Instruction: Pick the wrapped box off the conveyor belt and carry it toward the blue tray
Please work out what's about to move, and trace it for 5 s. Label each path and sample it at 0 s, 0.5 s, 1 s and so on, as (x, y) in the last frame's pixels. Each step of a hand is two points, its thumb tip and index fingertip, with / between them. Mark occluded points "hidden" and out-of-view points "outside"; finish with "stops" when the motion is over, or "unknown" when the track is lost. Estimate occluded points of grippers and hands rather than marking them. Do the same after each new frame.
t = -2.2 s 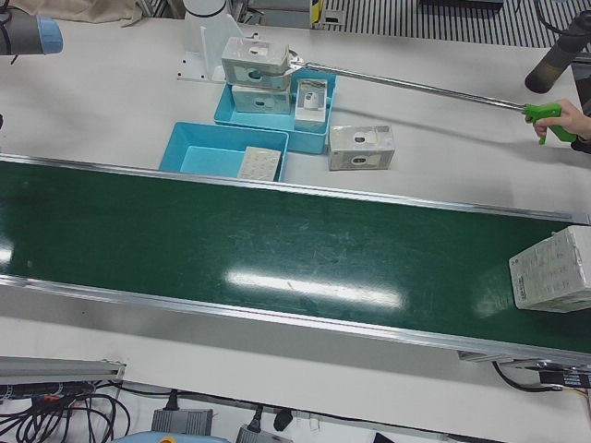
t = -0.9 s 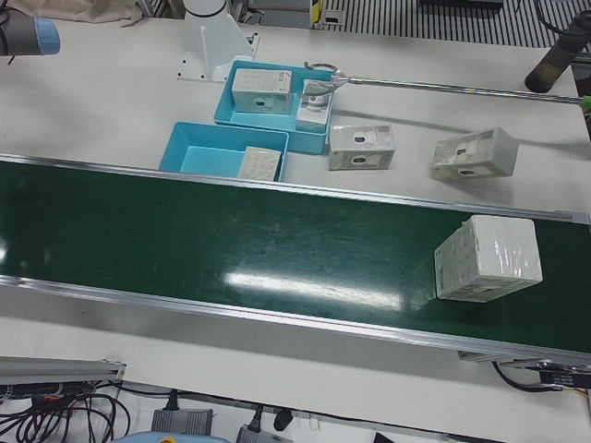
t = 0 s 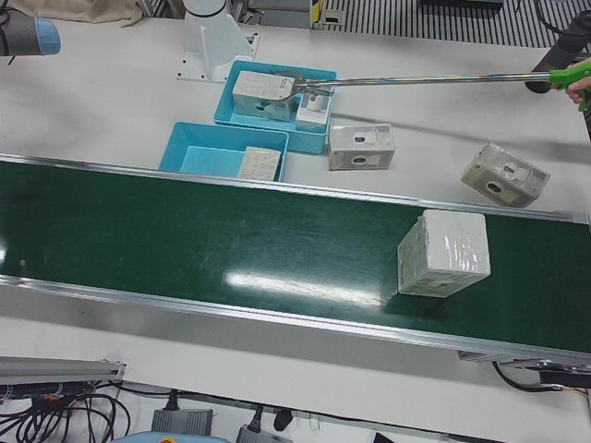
large white wrapped box: (443, 253) (405, 248) (367, 243) (330, 239) (296, 236) (265, 233) (240, 230) (216, 227) (186, 224) (152, 220) (117, 216)
plastic-wrapped camera box: (505, 175) (505, 175) (505, 175) (505, 175) (505, 175) (507, 176) (515, 180) (522, 183) stops
plastic-wrapped camera box: (264, 96) (345, 100) (425, 103) (470, 105) stops
small white camera box: (314, 108) (320, 110) (326, 112) (323, 113) (309, 111) (313, 112) (362, 121) (411, 130) (432, 133) (427, 130) (422, 126)
plastic-wrapped camera box: (361, 148) (366, 150) (371, 152) stops
blue plastic tray: (276, 106) (284, 107) (292, 108) (297, 109) (297, 109) (297, 109) (296, 109) (296, 109) (287, 109) (270, 108) (253, 108)
green-handled reacher tool: (441, 79) (462, 86) (483, 92) (487, 93) (470, 88) (462, 85) (478, 87) (493, 89) (476, 92) (429, 98) (383, 103)
human hand on the right: (573, 67)/(568, 90) outside outside outside outside outside outside outside outside outside (506, 103)/(500, 121)

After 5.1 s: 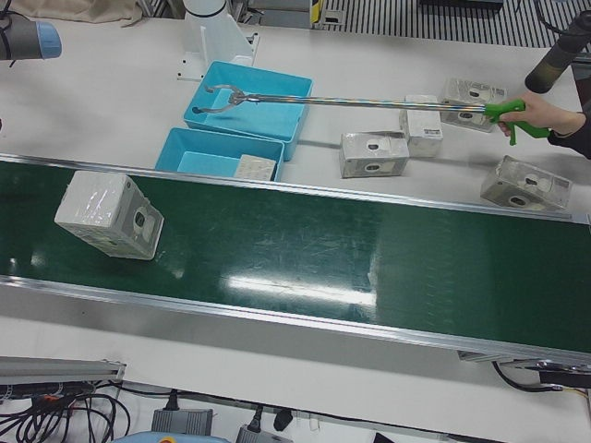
large white wrapped box: (109, 215) (86, 212) (63, 209) (41, 207) (23, 203) (6, 200) (0, 199) (25, 170) (61, 130) (147, 100) (193, 94)
plastic-wrapped camera box: (473, 105) (473, 105) (473, 105) (473, 105) (473, 105) (473, 105) (484, 110) (490, 110) (492, 108) (520, 107) (513, 111)
green-handled reacher tool: (371, 104) (382, 101) (392, 97) (403, 93) (413, 82) (423, 71) stops
left robot hand: outside outside outside outside outside outside outside outside (60, 97)/(85, 158) (148, 77)/(166, 128) (187, 73)/(213, 122)
human hand on the right: (506, 103)/(500, 121) (519, 101)/(513, 118) (532, 98)/(526, 115) (544, 95)/(538, 112) (528, 101)/(522, 95) (512, 106)/(507, 79) (511, 114)/(507, 87) (516, 118)/(502, 111) (521, 118)/(492, 137) (543, 107)/(491, 107) (533, 106)/(485, 114)

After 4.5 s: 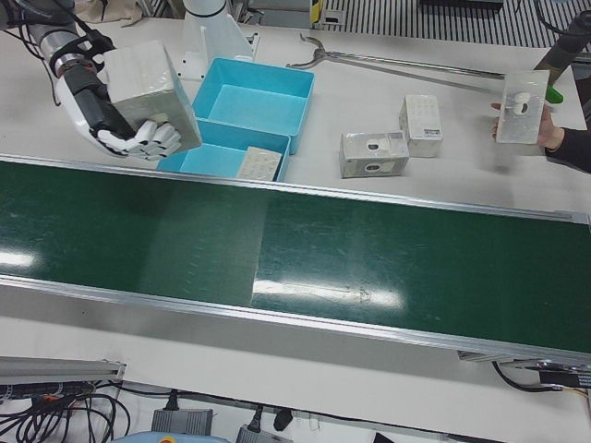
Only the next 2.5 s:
large white wrapped box: (152, 99) (195, 94) (238, 90) (251, 99) (264, 108) (276, 116)
plastic-wrapped camera box: (522, 107) (513, 111) (504, 115) stops
left robot hand: (153, 76)/(172, 126) (189, 72)/(216, 121) (223, 69)/(258, 116) (203, 61)/(226, 113) (183, 53)/(194, 109) (164, 46)/(165, 106)
human hand on the right: (544, 106)/(491, 105) (533, 106)/(484, 115) (522, 105)/(477, 124) stops

